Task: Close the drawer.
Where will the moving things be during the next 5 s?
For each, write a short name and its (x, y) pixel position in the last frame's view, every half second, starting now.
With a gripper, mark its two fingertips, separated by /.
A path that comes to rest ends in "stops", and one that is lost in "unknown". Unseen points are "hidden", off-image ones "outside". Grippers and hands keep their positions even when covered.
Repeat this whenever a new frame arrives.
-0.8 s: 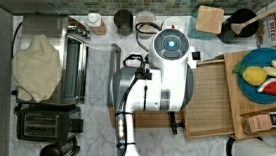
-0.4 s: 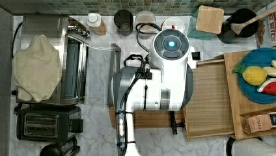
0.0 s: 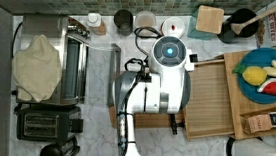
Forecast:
wooden drawer with black handle: (207, 100) (207, 100) (207, 100) (207, 100) (207, 100) (207, 100) (207, 100) (211, 99) (229, 97) (244, 95) (250, 94)
gripper: (161, 74)/(158, 72) (158, 88)/(154, 86) (150, 94)/(146, 93) (151, 95)/(147, 95) (151, 94)/(148, 94) (159, 98)/(155, 98) (168, 101)/(164, 101) (171, 100)/(168, 101) (187, 98)/(184, 99) (211, 95)/(208, 95) (213, 94)/(210, 95)

